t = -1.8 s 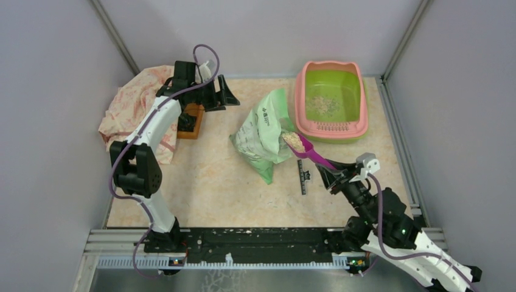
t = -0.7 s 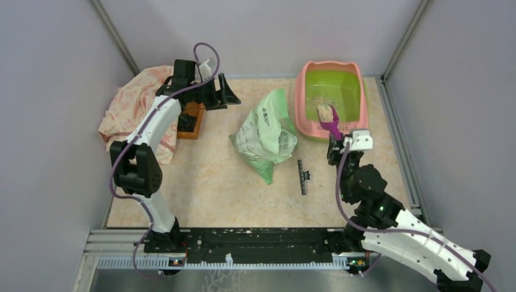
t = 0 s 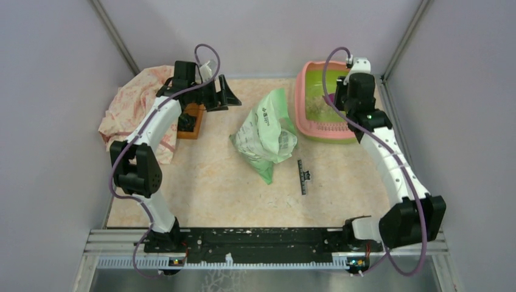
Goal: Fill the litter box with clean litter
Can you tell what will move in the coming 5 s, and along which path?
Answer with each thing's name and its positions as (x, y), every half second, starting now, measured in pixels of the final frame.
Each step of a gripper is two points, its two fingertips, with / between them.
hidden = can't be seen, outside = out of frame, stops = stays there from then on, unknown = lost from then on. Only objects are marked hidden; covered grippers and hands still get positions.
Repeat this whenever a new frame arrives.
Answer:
magenta plastic scoop: (336, 100) (331, 107) (323, 120) (307, 142) (297, 140) (287, 136) hidden hidden (283, 151) (288, 150) (292, 150)
robot's left gripper: (229, 108)/(241, 103) (228, 108)/(241, 104) (226, 110)/(240, 104) (225, 109)/(239, 104) (224, 109)/(239, 104) (225, 111)/(239, 106) (224, 112)/(239, 106) stops
robot's right gripper: (337, 95)/(343, 95) (335, 101)/(340, 101) (330, 120)/(336, 119) (318, 137)/(323, 135) (298, 131)/(303, 129) (287, 128)/(291, 126) (271, 134)/(275, 131) (268, 136)/(272, 133) (277, 150)/(282, 147) (288, 153)/(293, 150) (298, 156)/(303, 153)

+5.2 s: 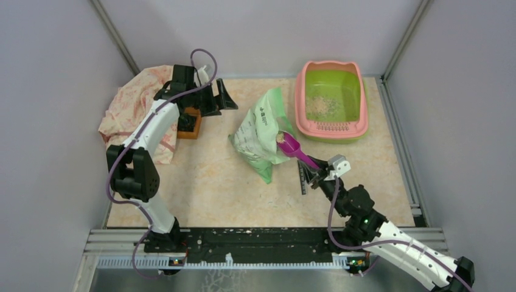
magenta plastic scoop: (295, 150) (296, 151) (296, 149) (286, 144) (283, 141) (277, 137) hidden hidden (282, 161) (286, 153) (289, 152)
robot's left gripper: (221, 113)/(237, 107) (221, 112)/(236, 106) (221, 111)/(237, 105) (223, 111)/(238, 106) (224, 111)/(239, 106) (224, 117)/(239, 111) (222, 124)/(238, 118) (221, 125)/(237, 120) (221, 125)/(237, 119) (220, 122)/(237, 116) (220, 120)/(237, 114)
robot's right gripper: (301, 158)/(306, 156) (302, 161)/(307, 158) (304, 161)/(309, 158) (283, 142)/(288, 139) (282, 134)/(286, 131) (272, 133)/(276, 131) (266, 142)/(270, 139) (266, 144)/(271, 142) (275, 161)/(279, 158) (289, 161)/(294, 159) (293, 160)/(298, 157)

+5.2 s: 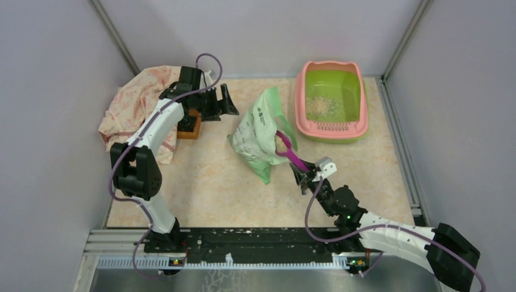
magenta plastic scoop: (289, 151) (303, 143) (321, 122) (331, 104) (331, 102) (323, 113) (308, 132) (297, 138) (288, 135) (278, 132) hidden
robot's right gripper: (292, 161)/(297, 158) (308, 157)/(313, 154) (320, 138)/(326, 136) (329, 104)/(334, 105) (332, 100)/(338, 100) (330, 111)/(336, 110) (317, 134)/(321, 132) (305, 138)/(310, 136) (288, 127)/(292, 125) (275, 130)/(279, 126) (272, 143)/(277, 140)

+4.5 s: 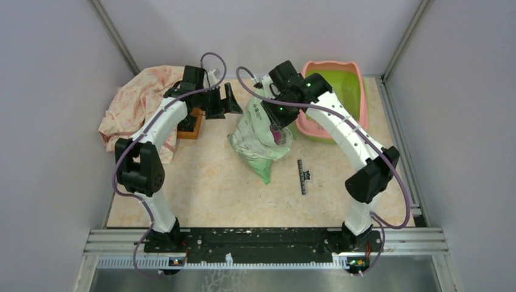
magenta plastic scoop: (277, 131) hidden hidden hidden (283, 154) (286, 154) (290, 154) (295, 153) (301, 149) (307, 144) (319, 130)
robot's right gripper: (275, 129)/(279, 126) (272, 144)/(277, 141) (261, 139)/(266, 136) (261, 149)/(265, 146) (279, 162)/(282, 159) (289, 165)/(293, 163) (294, 163)/(298, 161) (297, 163)/(301, 160) (303, 159)/(307, 156) (309, 154)/(313, 152) (316, 141)/(321, 140)

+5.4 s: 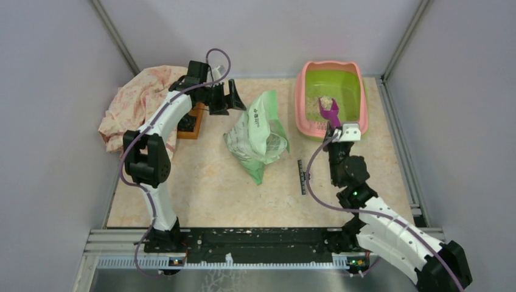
magenta plastic scoop: (331, 116) (332, 99) (326, 96) (332, 108) (339, 132) (334, 152) (336, 160) (336, 170) (337, 182) stops
robot's left gripper: (230, 114)/(245, 109) (230, 113)/(246, 109) (230, 113)/(246, 108) (226, 111)/(242, 107) (211, 105)/(226, 99) (213, 109)/(227, 103) (214, 110)/(227, 103) (217, 111)/(230, 105) (219, 112)/(233, 106) (215, 110)/(229, 103) (207, 103)/(219, 94)
robot's right gripper: (331, 121)/(336, 121) (332, 97)/(336, 98) (327, 100)/(332, 100) (337, 108)/(342, 108) (342, 143)/(347, 143) (337, 151)/(342, 151) (331, 156)/(348, 156) (330, 154)/(351, 154) (324, 152)/(342, 152) (270, 127)/(280, 122) (258, 121)/(266, 117)

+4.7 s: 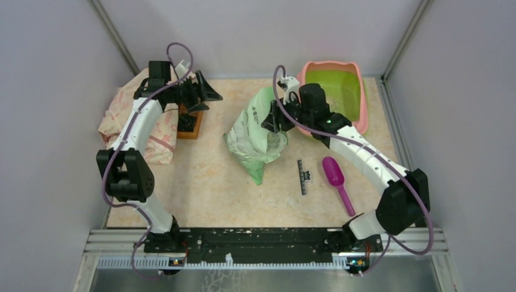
light green litter bag: (256, 136) (253, 136) (246, 137) (242, 140) (239, 143) (239, 145) (242, 144) (242, 144) (239, 143) (235, 143) (233, 143)
robot's left gripper: (210, 107)/(222, 98) (207, 103)/(219, 94) (208, 117)/(219, 108) (208, 112)/(215, 104) (209, 120)/(214, 100) (227, 123)/(233, 103) (235, 113)/(235, 113) (228, 110)/(228, 110) (221, 111)/(221, 111) (215, 113)/(215, 113) (213, 115)/(213, 115)
robot's right gripper: (263, 124)/(272, 119) (258, 113)/(258, 112) (247, 111)/(248, 111) (234, 122)/(234, 122) (229, 127)/(229, 126) (228, 127)/(228, 127) (233, 125)/(235, 121) (264, 134)/(277, 118) (258, 159)/(268, 146) (248, 153)/(258, 142) (233, 142)/(244, 131)

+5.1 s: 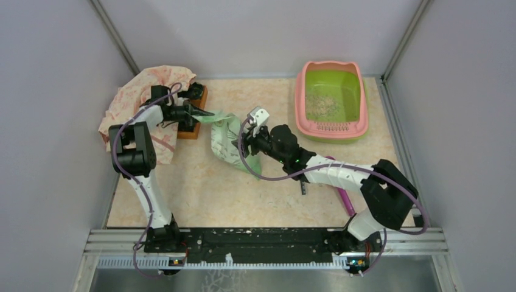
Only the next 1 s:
robot's right gripper: (232, 141)/(243, 131) (237, 139)/(244, 133) (246, 136)/(247, 135)

